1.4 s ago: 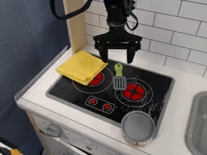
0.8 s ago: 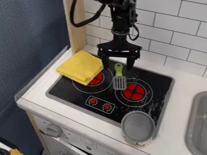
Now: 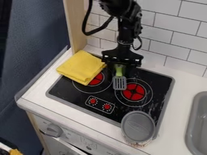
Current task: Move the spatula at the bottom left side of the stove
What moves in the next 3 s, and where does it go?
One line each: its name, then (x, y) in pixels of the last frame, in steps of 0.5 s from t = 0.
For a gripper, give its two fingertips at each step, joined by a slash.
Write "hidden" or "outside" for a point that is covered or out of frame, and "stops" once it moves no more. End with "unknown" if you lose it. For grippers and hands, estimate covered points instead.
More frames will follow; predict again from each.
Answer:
spatula with green handle: (119, 78) (120, 78) (115, 72) (92, 73) (81, 79) (76, 84) (71, 90)
black robot gripper: (112, 76)/(127, 77) (115, 76)/(127, 77) (110, 70)/(122, 70) (86, 71)/(97, 70) (74, 78)/(86, 75) (68, 85)/(81, 80) (62, 92)/(76, 85)

